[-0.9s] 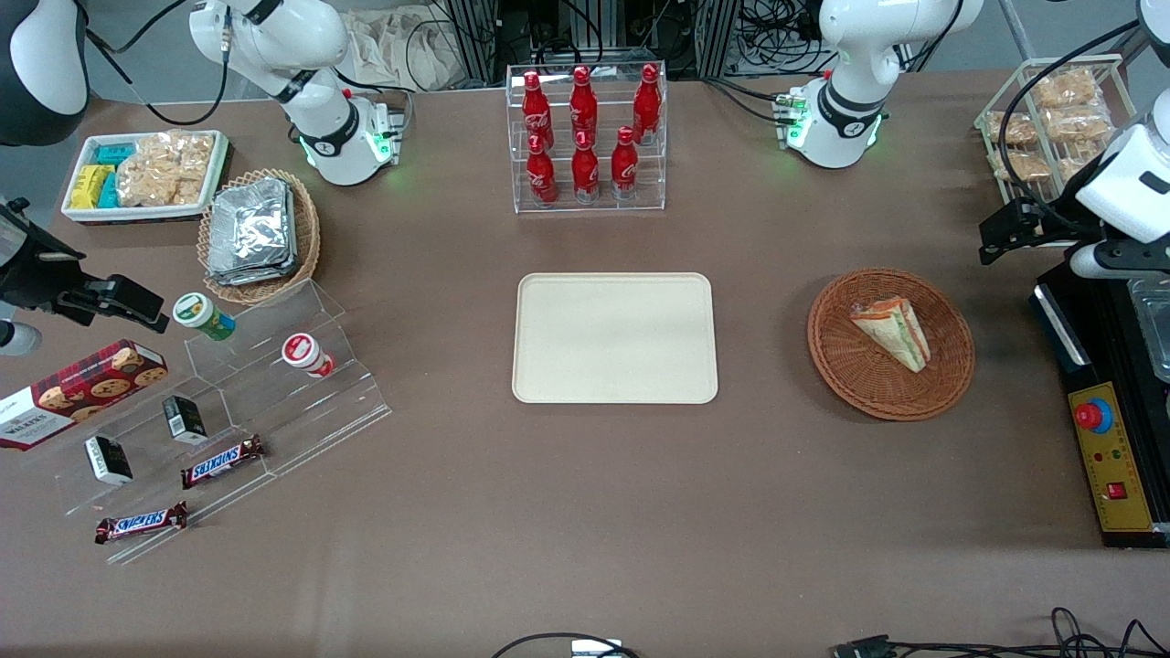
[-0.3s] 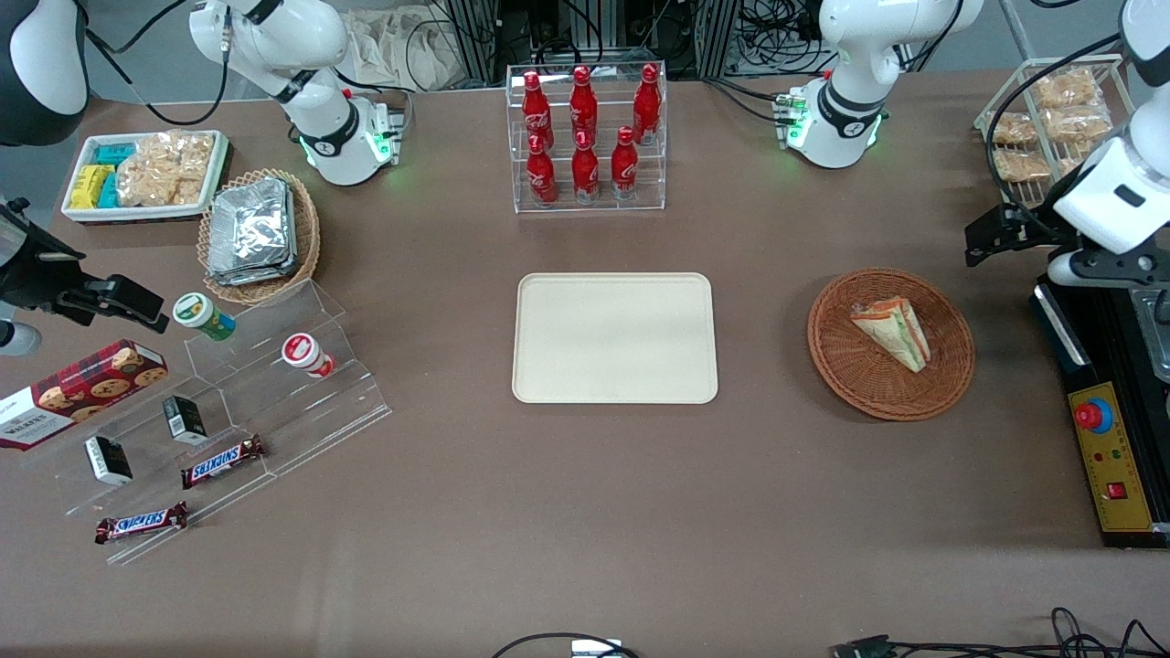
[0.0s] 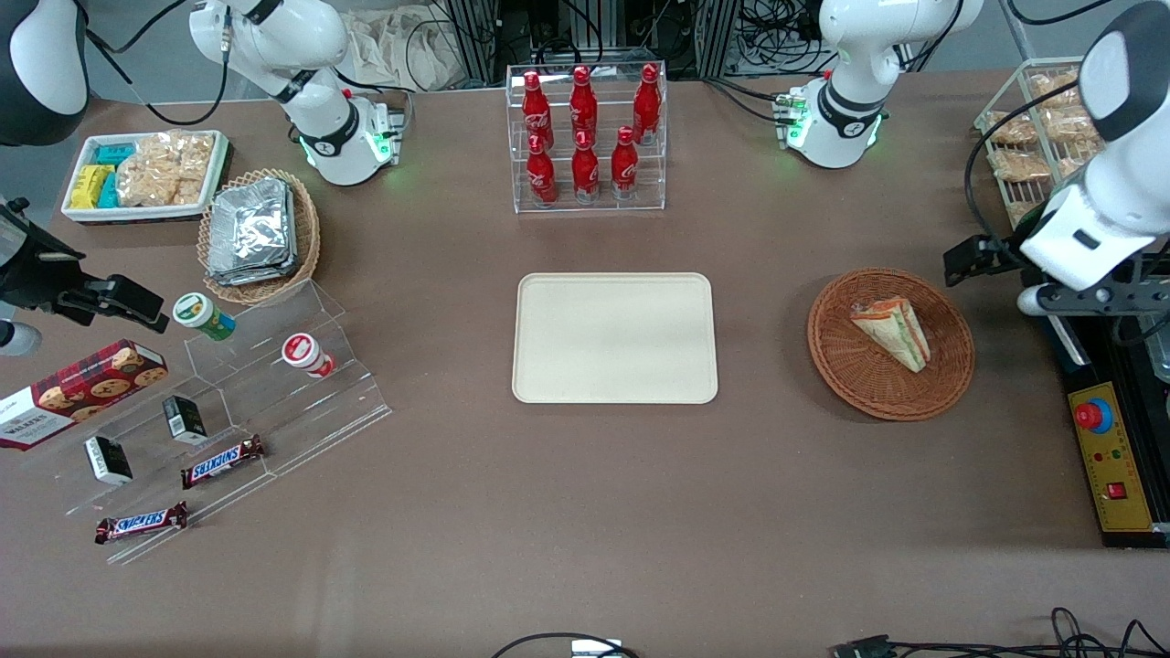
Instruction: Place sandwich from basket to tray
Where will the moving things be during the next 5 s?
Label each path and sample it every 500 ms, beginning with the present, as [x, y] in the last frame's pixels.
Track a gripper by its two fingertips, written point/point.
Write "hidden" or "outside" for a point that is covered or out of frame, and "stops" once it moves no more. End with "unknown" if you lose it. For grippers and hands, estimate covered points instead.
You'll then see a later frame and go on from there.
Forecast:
wrapped triangular sandwich: [894, 331] [894, 331] [894, 331] [894, 331] [894, 331] [894, 331] [894, 331] [912, 332] [886, 339] [836, 343] [767, 332]
gripper: [951, 282]/[1021, 280] [925, 310]/[983, 299] [906, 318]/[957, 301] [888, 322]/[932, 304] [886, 325]/[927, 306] [881, 333]/[920, 315] [881, 333]/[905, 321] [902, 332]/[911, 327] [904, 324]/[915, 322] [825, 320]/[836, 320] [760, 306]/[770, 308]

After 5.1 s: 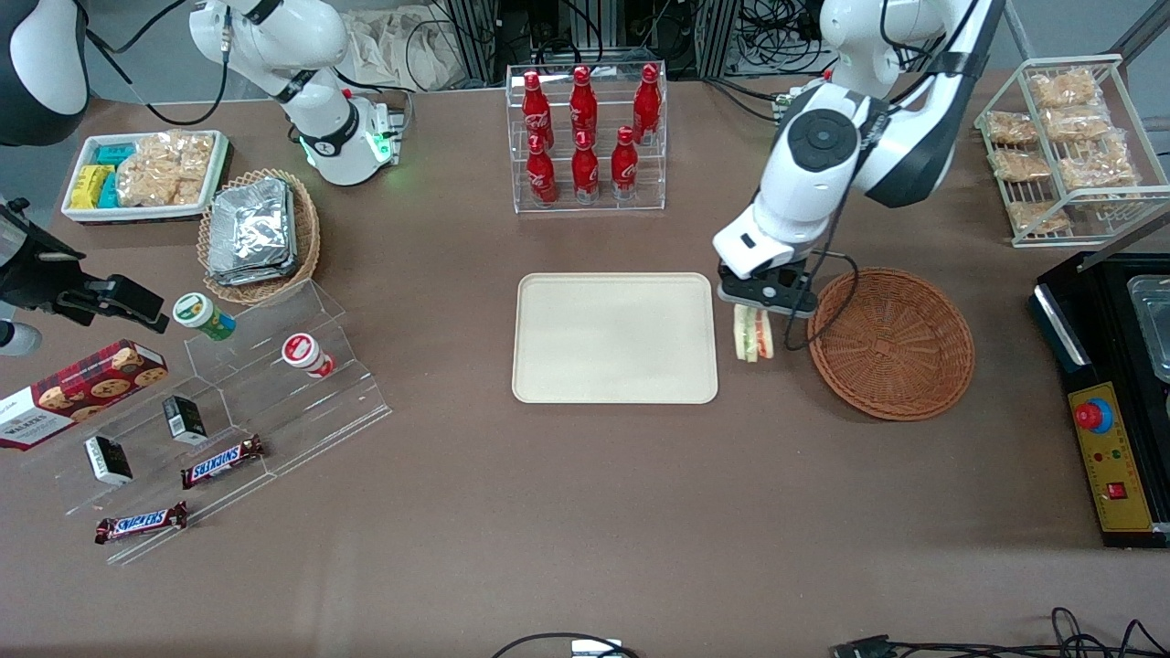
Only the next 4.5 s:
wrapped triangular sandwich: [751, 329] [708, 333] [686, 337] stops
gripper: [745, 303]/[755, 305] [699, 310]/[709, 312] [678, 326]/[687, 327] [671, 327]/[681, 330] [655, 325]/[697, 334] [669, 344]/[719, 350] [685, 372]/[742, 369] [740, 403]/[800, 391] [784, 399]/[846, 387] [896, 344]/[967, 340]

